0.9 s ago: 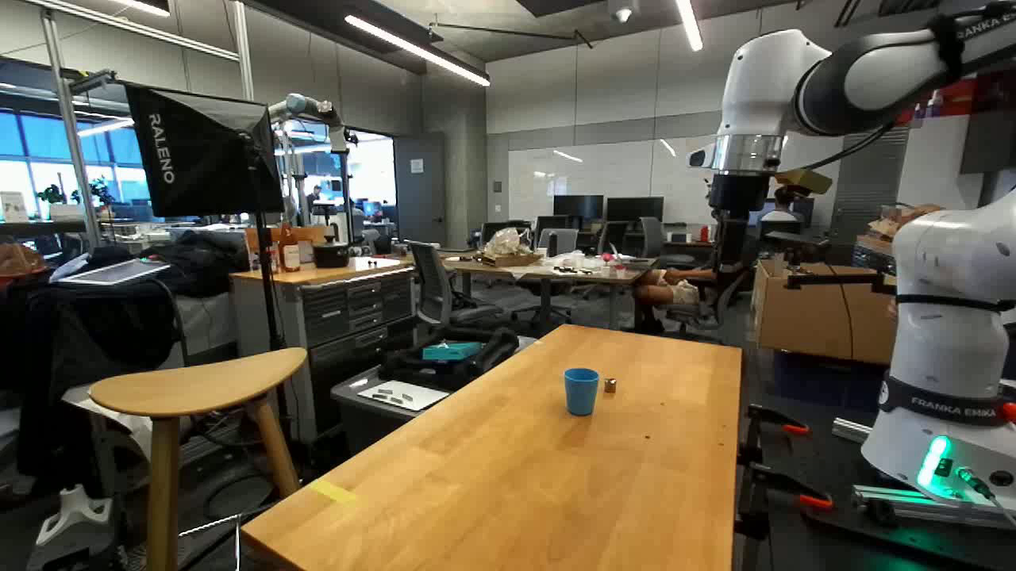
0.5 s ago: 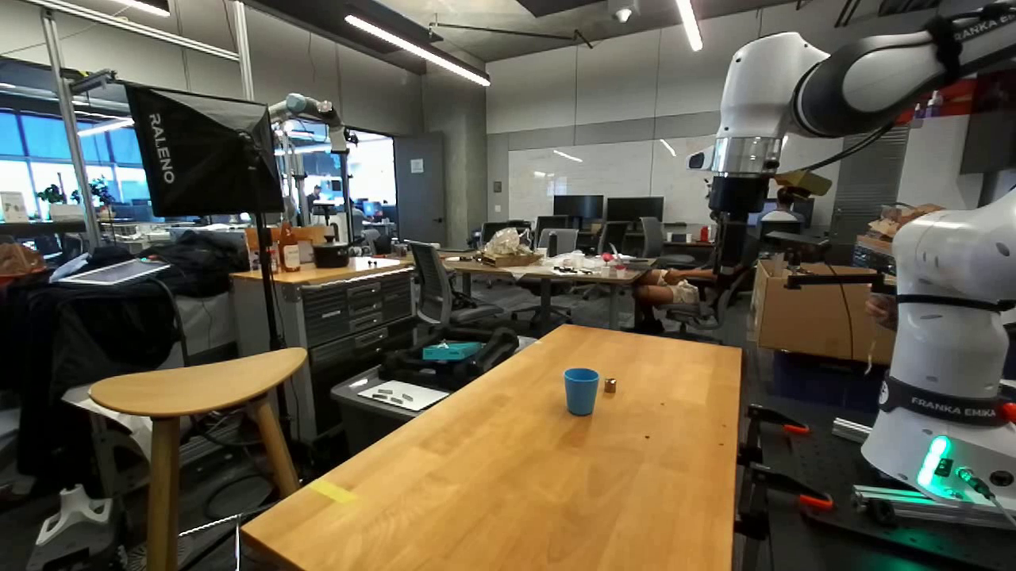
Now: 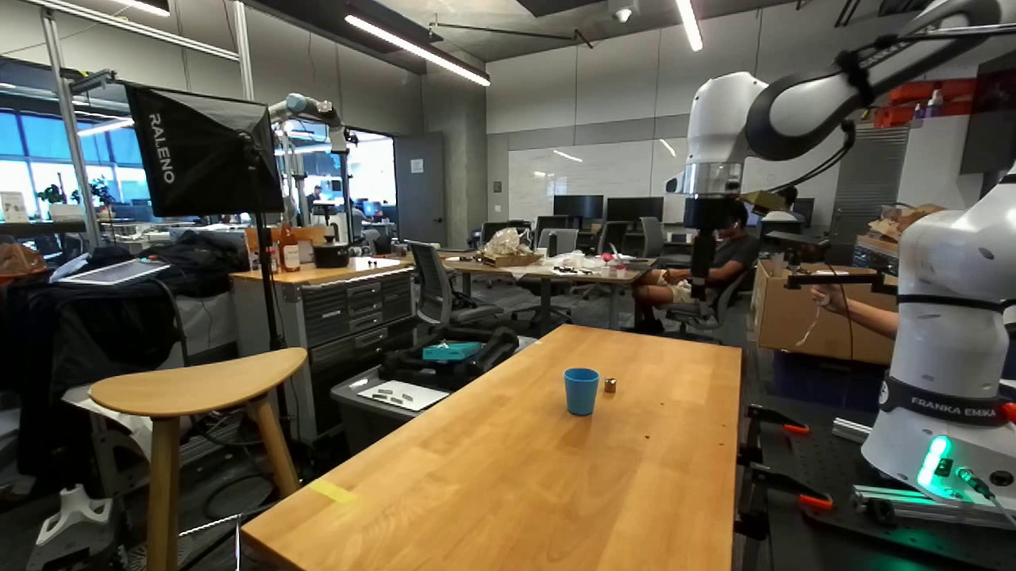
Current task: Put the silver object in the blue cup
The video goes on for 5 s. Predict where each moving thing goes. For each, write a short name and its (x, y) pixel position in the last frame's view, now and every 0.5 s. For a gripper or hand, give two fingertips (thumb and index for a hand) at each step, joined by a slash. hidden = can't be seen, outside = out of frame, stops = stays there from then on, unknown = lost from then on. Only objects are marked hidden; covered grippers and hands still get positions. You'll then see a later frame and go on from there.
small silver object: (610, 385) (610, 385) (610, 385) (610, 385) (610, 385) (610, 385) (610, 385) (610, 385) (608, 380) (595, 362) (580, 349)
human hand: (814, 289)/(810, 297) (814, 292)/(808, 300) (802, 291)/(796, 300) (789, 291)/(784, 300) (780, 294)/(775, 304) (773, 297)/(768, 306) (769, 295)/(763, 304) (776, 292)/(769, 300) (785, 277)/(778, 287) (798, 256)/(788, 267) (793, 261)/(784, 272)
gripper: (700, 287)/(698, 298) (675, 307)/(664, 316) (671, 318)/(659, 328) (646, 352)/(632, 367) (641, 365)/(624, 381) (643, 370)/(624, 386) (631, 374)/(610, 389) (621, 382)/(608, 391) (617, 385)/(610, 390) (599, 359)/(591, 363) (584, 352)/(576, 354)

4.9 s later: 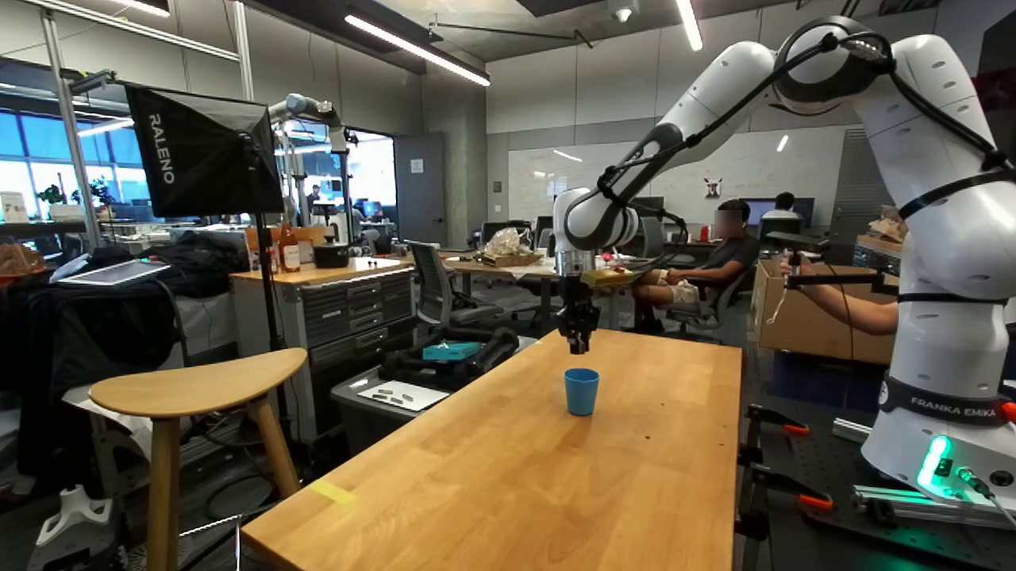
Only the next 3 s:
small silver object: (579, 347) (583, 358) (592, 366) (591, 366) hidden hidden hidden
human hand: (794, 259)/(784, 270) (788, 274)/(780, 284) (776, 273)/(770, 282) (772, 271)/(767, 281) (773, 268)/(768, 278) (786, 263)/(778, 273) (800, 259)/(788, 268)
gripper: (585, 350)/(577, 353) (588, 360)/(579, 362) (598, 368)/(589, 371) (599, 365)/(588, 369) (603, 357)/(577, 366) (602, 352)/(577, 361) (597, 320)/(577, 330)

